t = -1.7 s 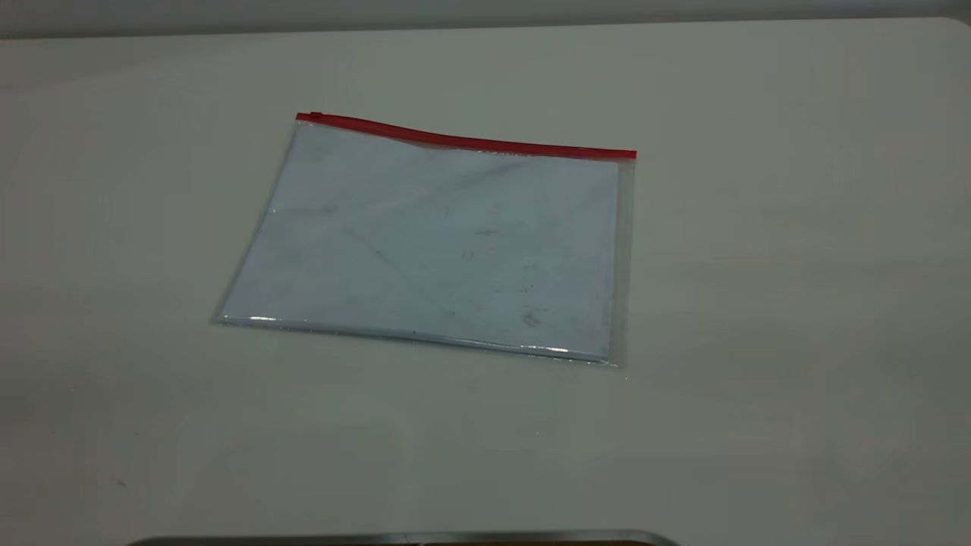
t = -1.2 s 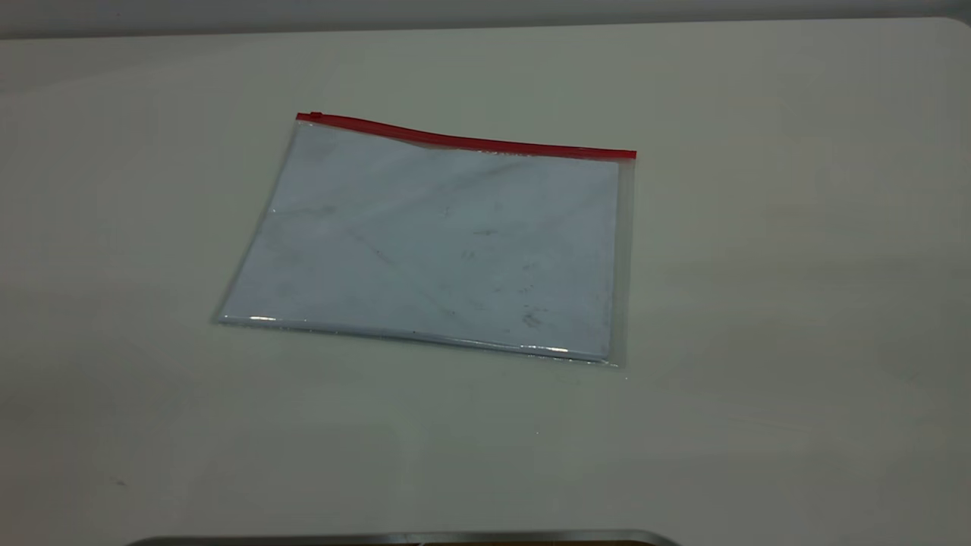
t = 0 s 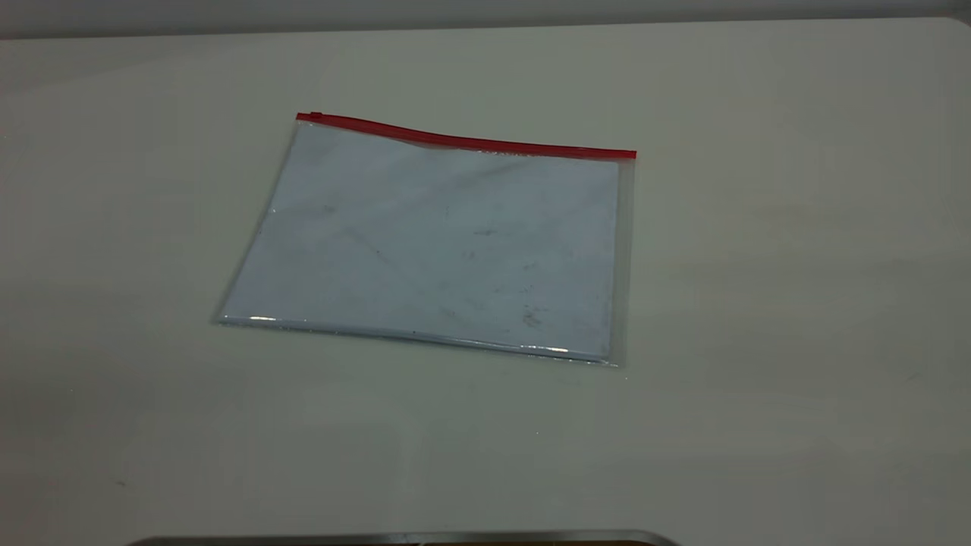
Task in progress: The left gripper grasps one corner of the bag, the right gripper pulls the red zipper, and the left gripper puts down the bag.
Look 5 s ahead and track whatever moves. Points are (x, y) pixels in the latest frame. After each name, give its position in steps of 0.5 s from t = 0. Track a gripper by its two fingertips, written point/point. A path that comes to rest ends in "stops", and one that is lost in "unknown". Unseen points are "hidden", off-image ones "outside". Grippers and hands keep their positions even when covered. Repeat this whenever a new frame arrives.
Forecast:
clear document bag with red zipper: (442, 240) (442, 240) (442, 240) (442, 240) (442, 240) (442, 240) (442, 238) (452, 233) (469, 228) (502, 227) (523, 227)
robot's left gripper: outside outside outside outside/(44, 48) (211, 105)/(252, 101) (286, 145)/(316, 135) (312, 156)/(336, 143) (331, 149)/(338, 146) (349, 107)/(350, 108) (438, 105)/(438, 108) (458, 73)/(459, 77)

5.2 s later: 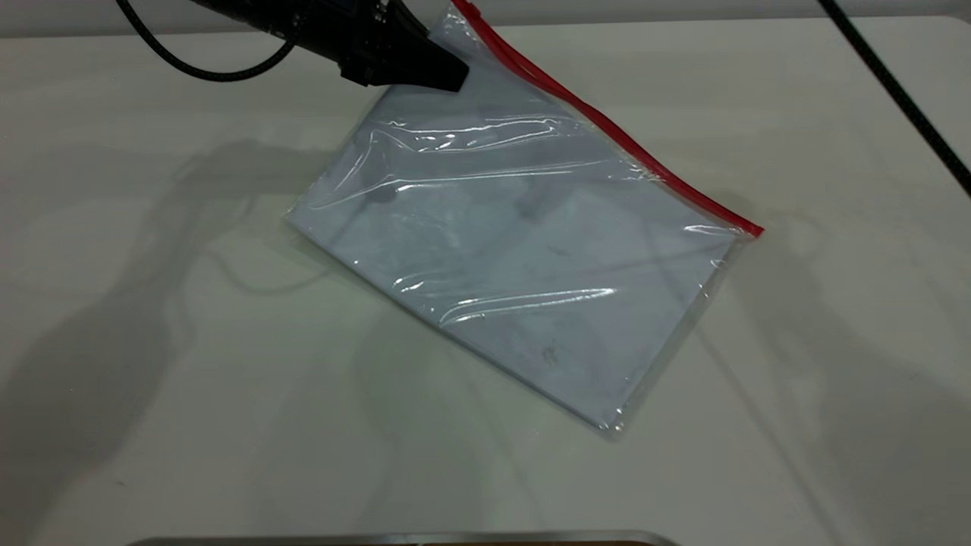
clear document bag with red zipper: (525, 226) (529, 229) (533, 231) (533, 235) (532, 237) (532, 237) (532, 237) (532, 237) (532, 235) (502, 213) (461, 179)
robot's left gripper: (465, 76)/(466, 79) (478, 78)/(478, 82) (479, 78)/(479, 82) (475, 87)/(476, 91) (475, 88)/(475, 92) (475, 88)/(475, 92) (475, 88)/(475, 92) (475, 88)/(475, 92) (476, 83)/(477, 87) (449, 52)/(449, 54) (438, 8)/(439, 10)
robot's right gripper: outside (469, 19)/(506, 6) (470, 38)/(499, 27) (471, 31)/(488, 26) (481, 20)/(497, 17) (472, 21)/(493, 16) (470, 42)/(491, 36) (471, 27)/(483, 24) (477, 26)/(479, 26) (472, 18)/(474, 18) (486, 11)/(488, 10)

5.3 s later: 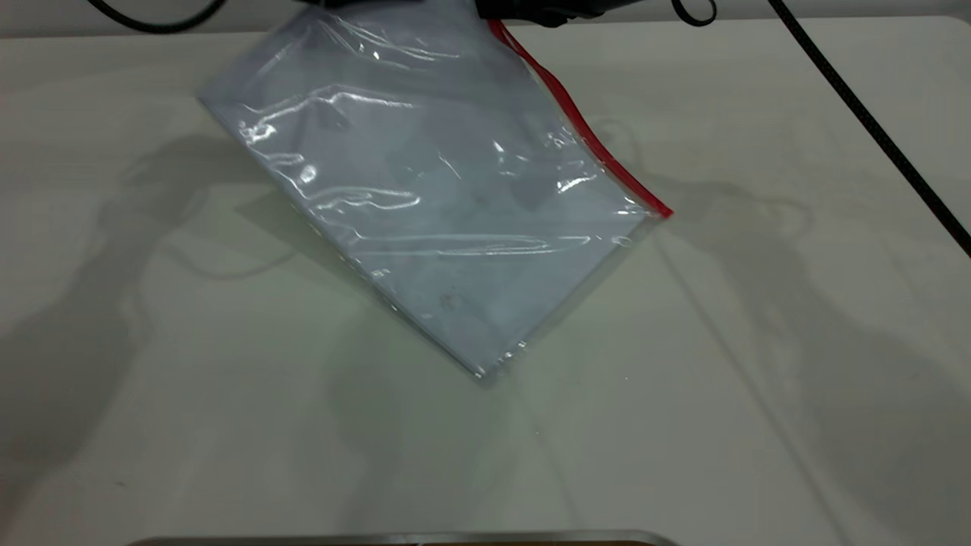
clear document bag with red zipper: (439, 156) (393, 99) (382, 64) (396, 113) (428, 207) (451, 244) (464, 265) stops
robot's left gripper: outside outside outside outside (431, 45)/(435, 46) (374, 32)/(393, 15) outside outside outside outside outside
robot's right gripper: (493, 15)/(495, 14) (565, 92)/(567, 91) (620, 110)/(622, 110) (608, 25)/(636, 23) outside outside outside outside outside outside outside

